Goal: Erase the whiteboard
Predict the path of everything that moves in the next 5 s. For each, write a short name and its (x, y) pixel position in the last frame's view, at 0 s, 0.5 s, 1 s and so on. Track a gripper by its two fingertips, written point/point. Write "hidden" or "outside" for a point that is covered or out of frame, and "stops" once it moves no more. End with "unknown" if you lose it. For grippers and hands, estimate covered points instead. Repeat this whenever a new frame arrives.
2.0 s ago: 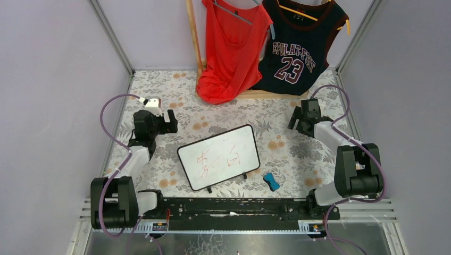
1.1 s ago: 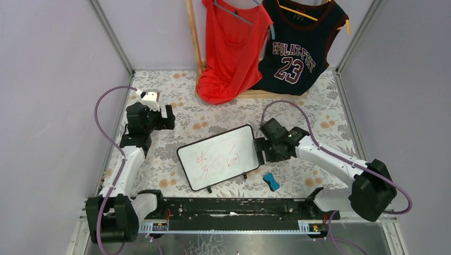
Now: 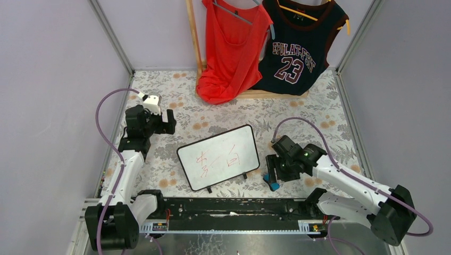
blue bone-shaped eraser: (271, 182) (271, 182) (271, 182) (271, 182) (272, 182) (273, 182) (273, 182) (274, 181) (274, 175) (273, 165) (272, 164)
robot's left gripper: (156, 118)/(176, 121) (156, 120)/(176, 123) (156, 121)/(176, 124) (156, 122)/(176, 125) (156, 122)/(175, 126) (155, 123)/(175, 126) (155, 124)/(175, 127) (155, 123)/(175, 126) (156, 125)/(175, 128) (158, 117)/(175, 122) (165, 125)/(175, 134)
robot's right gripper: (269, 182)/(283, 180) (265, 180)/(278, 178) (266, 182)/(278, 180) (267, 182)/(277, 180) (269, 182)/(276, 181) (267, 182)/(278, 181) (269, 182)/(277, 181) (270, 184)/(276, 183) (272, 178)/(276, 177) (271, 166)/(275, 165) (271, 165)/(275, 165)

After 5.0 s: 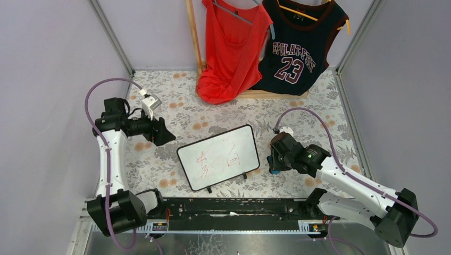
blue bone-shaped eraser: (272, 164) (271, 162) (271, 162) (271, 161) (272, 161) (272, 161) (266, 157) (253, 146) (240, 137) (222, 147) (203, 153)
robot's left gripper: (166, 127)/(176, 136) (172, 140)/(177, 148) (176, 144)/(180, 151) (181, 146)/(184, 151) (184, 147)/(186, 151) (186, 150)/(187, 151) stops
robot's right gripper: (271, 165)/(275, 165) (270, 163)/(274, 163) (270, 163)/(275, 162) (270, 163)/(275, 162) (271, 162)/(275, 162) (271, 162)/(275, 161) (269, 161)/(273, 160) (248, 150)/(252, 148) (239, 141)/(243, 139) (223, 149)/(228, 146) (203, 157)/(207, 153)

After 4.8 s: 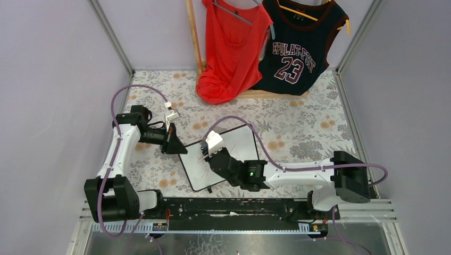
blue bone-shaped eraser: (206, 151) (197, 157) (195, 159) (216, 146) (202, 152) (197, 155) (214, 145) (198, 149) (193, 155) (219, 142) (203, 154)
robot's right gripper: (208, 153)/(212, 151) (197, 163)/(201, 159) (197, 163)/(201, 160) (221, 147)/(225, 145) (209, 152)/(213, 149) (198, 161)/(202, 158) (220, 143)/(225, 141) (204, 150)/(208, 147) (197, 155)/(201, 152) (223, 141)/(227, 139) (198, 158)/(202, 156)

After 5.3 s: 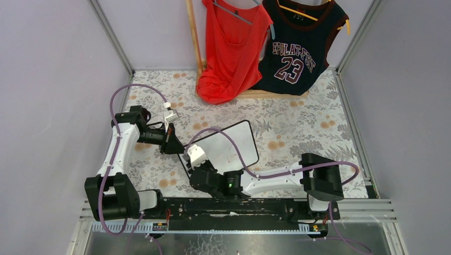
blue bone-shaped eraser: (190, 163) (208, 160) (209, 161) (193, 173) (209, 163) (222, 156) (202, 171) (212, 171) (229, 164) (200, 177) (201, 176)
robot's right gripper: (195, 164)/(199, 162) (223, 153)/(227, 150) (213, 160)/(217, 158) (197, 175)/(200, 172) (224, 154)/(228, 152) (227, 155)/(231, 153) (202, 174)/(205, 172) (208, 174)/(212, 172) (234, 162)/(238, 160) (203, 177)/(207, 174) (196, 181)/(199, 178)

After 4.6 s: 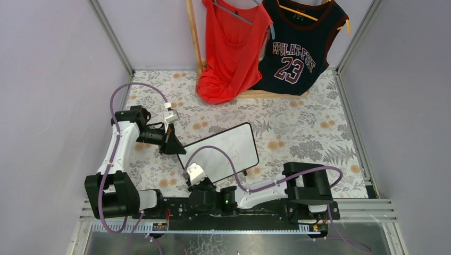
blue bone-shaped eraser: (191, 181) (205, 174) (227, 160) (234, 151) (235, 145) (244, 132) (241, 137) (231, 150) (238, 153) (242, 152) (227, 158)
robot's right gripper: (194, 181)/(198, 178) (202, 178)/(206, 176) (232, 157)/(236, 155) (241, 150)/(245, 149) (231, 151)/(235, 149) (245, 131)/(249, 130) (240, 140)/(244, 138) (227, 158)/(230, 156) (233, 156)/(237, 154) (246, 154)/(250, 153) (224, 161)/(228, 159)

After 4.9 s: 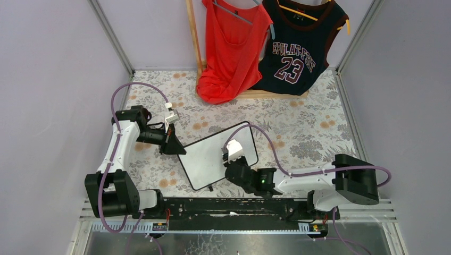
blue bone-shaped eraser: (227, 158) (231, 158) (245, 154) (234, 159) (229, 161) (248, 152) (261, 142) (284, 133) (292, 137) (282, 139) (277, 140)
robot's right gripper: (228, 160)/(232, 158) (225, 161)/(229, 159) (245, 157)/(249, 156) (228, 163)/(232, 161) (228, 164)/(232, 162) (249, 155)/(253, 154) (252, 140)/(256, 139) (284, 137)/(289, 137) (291, 137)/(295, 138) (278, 139)/(282, 139) (274, 141)/(278, 141)

